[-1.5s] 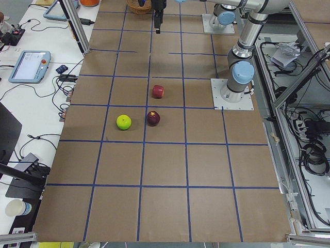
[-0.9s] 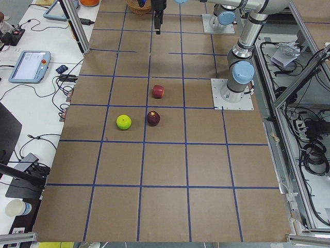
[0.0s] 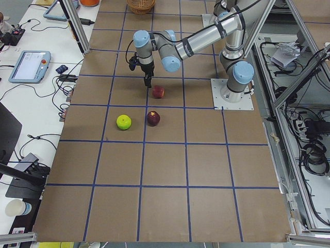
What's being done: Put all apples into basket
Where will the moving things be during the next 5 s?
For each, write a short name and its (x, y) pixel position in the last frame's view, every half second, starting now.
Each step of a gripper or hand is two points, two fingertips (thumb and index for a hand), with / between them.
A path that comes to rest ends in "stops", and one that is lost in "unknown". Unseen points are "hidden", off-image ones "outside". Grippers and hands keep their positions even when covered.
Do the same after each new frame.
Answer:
red apple: (158, 91) (158, 92) (158, 92) (157, 86) (153, 69) (152, 56) (154, 50) (155, 47) stops
robot's left gripper: (150, 87)/(152, 76) (152, 94)/(155, 84) (157, 97)/(159, 86) (158, 98)/(160, 88) (152, 84)/(153, 75) (154, 58)/(153, 49) (156, 51)/(156, 44) (155, 49)/(155, 40) (151, 52)/(151, 42) (149, 73)/(151, 63) (148, 103)/(151, 91)
robot's right gripper: outside outside outside outside outside outside outside outside (157, 0)/outside (152, 14)/(154, 7) (151, 34)/(152, 27)

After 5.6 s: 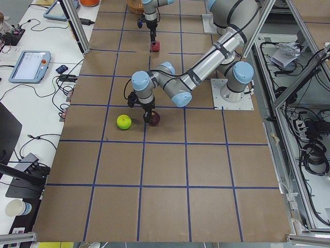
red apple: (155, 46) (155, 46) (155, 46) (154, 45) (145, 19) hidden hidden hidden hidden hidden hidden
dark purple-red apple: (153, 118) (153, 118) (153, 118) (153, 117) (150, 79) (151, 52) (153, 48) (153, 48) (153, 48) hidden (153, 48)
robot's left gripper: (150, 122)/(153, 109) (151, 124)/(153, 111) (153, 125)/(155, 113) (148, 120)/(151, 109) (143, 82)/(146, 72) (151, 57)/(151, 49) (155, 52)/(154, 44) (153, 51)/(153, 42) (147, 53)/(146, 43) (135, 87)/(138, 75) (130, 116)/(134, 104)
robot's right gripper: (154, 45)/(155, 38) (155, 49)/(156, 41) (156, 50)/(156, 44) (153, 44)/(154, 37) (145, 20)/(147, 14) (141, 1)/outside outside outside outside outside outside

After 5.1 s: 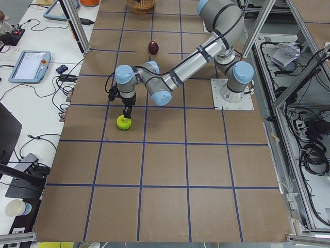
green apple: (124, 122) (124, 122) (124, 122) (124, 122) (124, 122) (130, 100) (136, 77) (141, 56) (144, 44) (146, 43) (146, 46)
robot's left gripper: (129, 118)/(133, 106) (123, 123)/(128, 111) (121, 126)/(126, 114) (122, 130)/(127, 117) (123, 129)/(127, 118) (121, 108)/(126, 97) (131, 81)/(134, 71) (142, 64)/(143, 55) (144, 50)/(145, 42) (147, 49)/(147, 42) (147, 52)/(147, 43)
robot's right gripper: (139, 5)/outside (144, 26)/(147, 19) (149, 39)/(151, 32) (150, 46)/(153, 39) (152, 51)/(155, 43) (153, 53)/(155, 46) (151, 51)/(153, 45) (145, 29)/(148, 24) (141, 7)/(143, 1) outside outside

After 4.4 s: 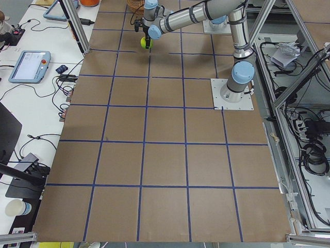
robot's left gripper: (147, 49)/(147, 41) (147, 52)/(147, 44) (143, 44)/(143, 35) (142, 39)/(143, 29) (152, 34)/(154, 24) (159, 30)/(161, 20) (154, 40)/(155, 30) (149, 39)/(150, 30) (152, 39)/(153, 29) stops
robot's right gripper: outside outside outside outside (139, 1)/outside (137, 18)/(141, 12) (140, 36)/(144, 29) (145, 46)/(149, 39) (146, 49)/(150, 42) (146, 51)/(150, 44) (146, 53)/(150, 46)

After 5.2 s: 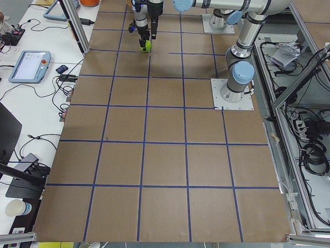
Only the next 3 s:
green apple: (145, 46) (140, 28) (137, 17) hidden hidden hidden hidden
human hand: (9, 18)/(4, 21) (9, 18)/(4, 21) (9, 19)/(5, 22) (9, 21)/(6, 24) (10, 23)/(7, 27) (12, 25)/(9, 29) (14, 26)/(10, 30)
robot's right gripper: (145, 51)/(149, 45) (139, 33)/(143, 26) (135, 12)/(139, 6) (138, 1)/outside (138, 0)/outside (139, 2)/outside outside

